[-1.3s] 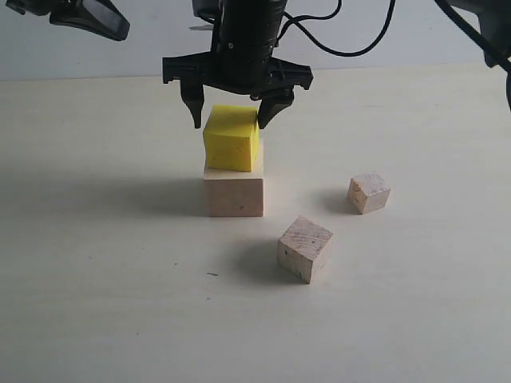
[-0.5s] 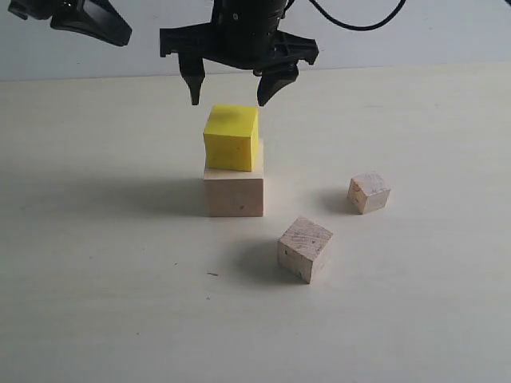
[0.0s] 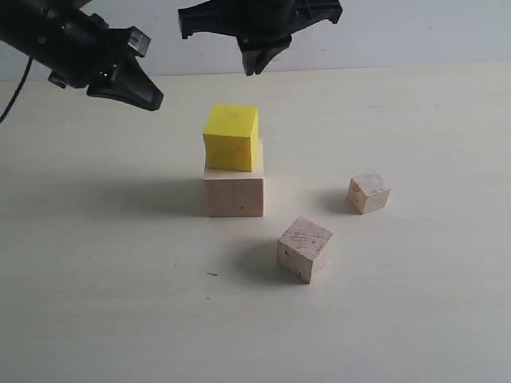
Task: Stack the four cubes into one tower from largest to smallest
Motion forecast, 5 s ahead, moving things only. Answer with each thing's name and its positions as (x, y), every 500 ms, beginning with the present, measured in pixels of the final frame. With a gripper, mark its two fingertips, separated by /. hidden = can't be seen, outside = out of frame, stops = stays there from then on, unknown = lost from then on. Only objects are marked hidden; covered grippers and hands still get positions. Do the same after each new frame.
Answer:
robot's left gripper: (163, 106)/(163, 106) (181, 124)/(181, 124) (202, 144)/(202, 144) (203, 146)/(203, 146) (209, 151)/(209, 151) (206, 150)/(207, 150) (201, 143)/(202, 143) (200, 143)/(200, 143) (181, 124)/(181, 124) (141, 98)/(141, 98) (130, 98)/(131, 98)
robot's right gripper: (253, 68)/(256, 68) (303, 97)/(304, 97) (290, 125)/(290, 125) (293, 125)/(293, 125) (298, 123)/(298, 123) (273, 131)/(273, 131) (263, 133)/(263, 133) (263, 133)/(263, 133) (307, 75)/(307, 75) (343, 168)/(343, 168) (305, 235)/(328, 209)

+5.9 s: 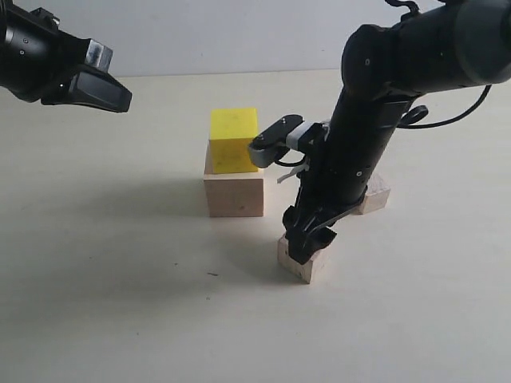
medium wooden cube: (305, 249) (331, 201) (357, 154) (340, 88) (267, 43) (233, 65) (239, 77) (241, 87) (236, 98) (232, 98) (231, 96)
robot's left gripper: (131, 105)/(132, 105) (131, 105)/(132, 105) (131, 105)/(132, 105) (132, 112)/(133, 112) (132, 114)/(133, 114) stops
robot's right gripper: (295, 260)/(323, 226) (300, 270)/(326, 239) (345, 236)/(372, 207) (303, 75)/(350, 63) (206, 50)/(260, 55) (204, 83)/(254, 88) (214, 91)/(262, 95) (210, 108)/(257, 111) (209, 108)/(256, 112) (204, 106)/(251, 110) (199, 107)/(247, 112)

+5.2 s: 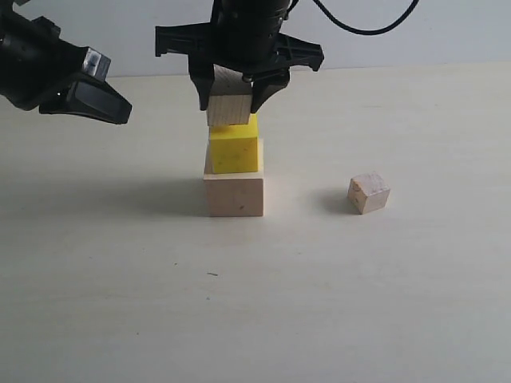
medium wooden cube: (230, 95) (241, 95) (235, 94) (238, 102) (235, 109) (233, 110) stops
robot's right gripper: (202, 106)/(250, 110) (218, 121)/(265, 122) (207, 96)/(256, 99) (211, 113)/(258, 114) (203, 113)/(266, 114) (197, 100)/(260, 105) (191, 101)/(250, 108) (215, 71)/(273, 73) outside (355, 97)/(395, 84) (359, 119)/(397, 113)

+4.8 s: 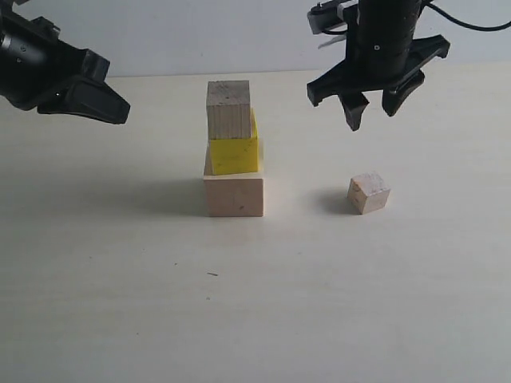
small wooden cube: (369, 193) (369, 193) (369, 193) (369, 193) (369, 193) (369, 193) (369, 193) (369, 193) (369, 193) (371, 193) (365, 148)
robot's right gripper: (351, 127)/(388, 114) (401, 101)/(445, 98) (365, 162)/(402, 160) (355, 158)/(387, 157) (355, 171)/(386, 168) (354, 173)/(384, 169) (350, 178)/(387, 172) (347, 189)/(384, 184) (350, 203)/(386, 197) (350, 202)/(384, 195) (358, 206)/(384, 201)

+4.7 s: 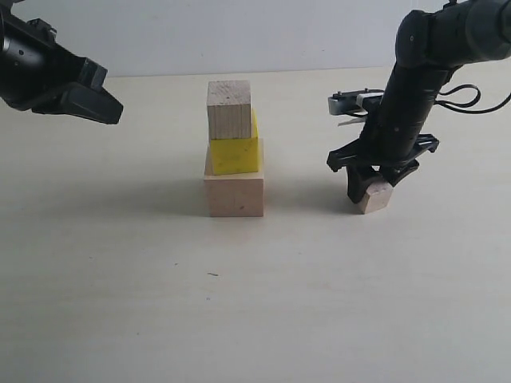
small wooden cube: (372, 192) (361, 119) (350, 45) (312, 10) (255, 34) (235, 55) (226, 57) (227, 64) (224, 73) (216, 78) (220, 72)
robot's left gripper: (122, 117)/(122, 117) (121, 118)/(122, 118) (119, 117)/(120, 117) (119, 117)/(120, 117) (117, 116)/(117, 116) (110, 108)/(111, 108) stops
robot's right gripper: (353, 201)/(380, 195) (351, 162)/(375, 155) (338, 16)/outside outside (239, 41)/(246, 19) (216, 71)/(222, 49) (213, 73)/(218, 50) (214, 75)/(218, 52) (214, 87)/(218, 64) (202, 93)/(206, 69) (205, 83)/(209, 59)

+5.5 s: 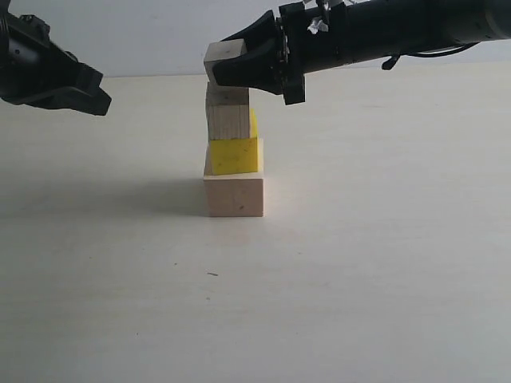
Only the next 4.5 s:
small wooden cube: (226, 64) (226, 65) (227, 70) (229, 76) (230, 78) stops
robot's left gripper: (109, 108)/(109, 108) (109, 108)/(109, 108) (109, 108)/(109, 108) (109, 108)/(109, 108) (109, 108)/(109, 108) (111, 115)/(111, 115) (123, 89)/(124, 89) (139, 107)/(139, 107) (139, 105)/(139, 105) (139, 103)/(139, 102)
robot's right gripper: (214, 77)/(218, 55) (214, 78)/(219, 57) (216, 84)/(220, 63) (214, 86)/(220, 56) (208, 49)/(218, 23) (245, 14)/(245, 14) (275, 56)/(276, 56) (269, 71)/(269, 71) (259, 80)/(259, 80) (253, 75)/(253, 75)

